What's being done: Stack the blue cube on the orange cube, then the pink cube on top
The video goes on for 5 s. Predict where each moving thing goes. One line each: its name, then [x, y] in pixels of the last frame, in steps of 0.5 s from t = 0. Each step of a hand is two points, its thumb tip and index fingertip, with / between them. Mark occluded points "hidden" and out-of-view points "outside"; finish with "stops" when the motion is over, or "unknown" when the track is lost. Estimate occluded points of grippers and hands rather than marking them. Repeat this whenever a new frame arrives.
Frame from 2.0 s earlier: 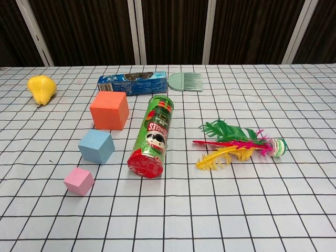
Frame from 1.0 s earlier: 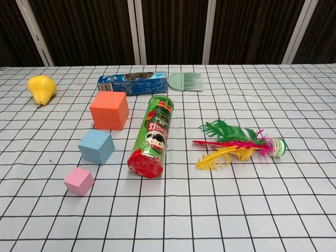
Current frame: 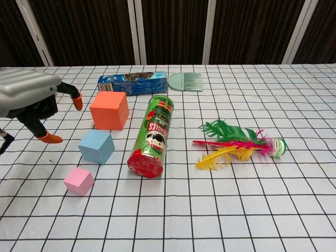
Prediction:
light blue cube: [97, 146] [97, 146] [97, 146] [97, 146] [98, 145] [93, 123] [84, 80] [98, 84] [103, 87] [102, 89] [105, 90]
robot hand with orange fingertips: [61, 140]/[79, 109] [75, 148]/[93, 119] [81, 154]/[99, 129] [83, 153]/[100, 130] [86, 148]/[102, 130] [82, 126]/[95, 107] [74, 82]/[82, 64] [90, 87]/[96, 69] [95, 90]/[100, 73] [95, 91]/[100, 75] [100, 98]/[104, 76]

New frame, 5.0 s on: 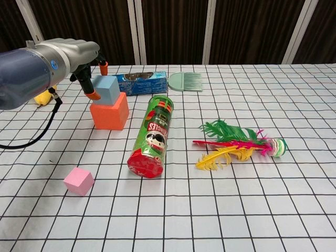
robot hand with orange fingertips: [100, 98]/[104, 76] [94, 94]/[102, 65] [58, 84]/[71, 52] [64, 155]/[84, 128] [77, 188]/[96, 165] [82, 192]/[99, 170] [80, 182]/[97, 161] [72, 183]/[89, 161] [66, 187]/[85, 162] [71, 190]/[90, 167] [77, 186]/[92, 168]

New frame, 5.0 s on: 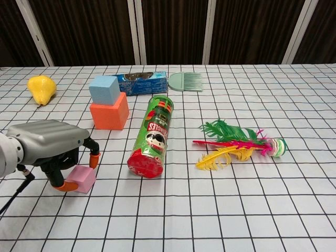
pink cube: [81, 179] [81, 179] [80, 179] [81, 177] [80, 167] [92, 100] [99, 69] [84, 59] [89, 60] [91, 64] [96, 71]
robot hand with orange fingertips: [77, 186]/[92, 168] [75, 184]/[90, 166] [74, 185]/[89, 167] [77, 184]/[90, 169] [76, 173]/[89, 157] [89, 104]/[99, 88] [99, 72]/[104, 58] [85, 62]/[89, 48] [88, 64]/[93, 51] [90, 67]/[95, 55] [96, 73]/[100, 62]

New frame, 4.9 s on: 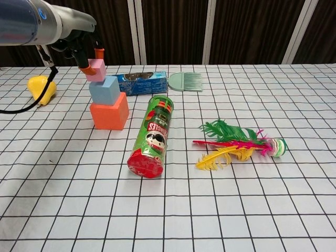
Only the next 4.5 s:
robot hand with orange fingertips: [95, 72]/[100, 61] [98, 76]/[103, 64] [100, 76]/[104, 64] [99, 77]/[103, 65] [99, 77]/[103, 65] [99, 78]/[103, 66] [99, 78]/[103, 66] [99, 81]/[107, 60] [72, 63]/[87, 31] outside

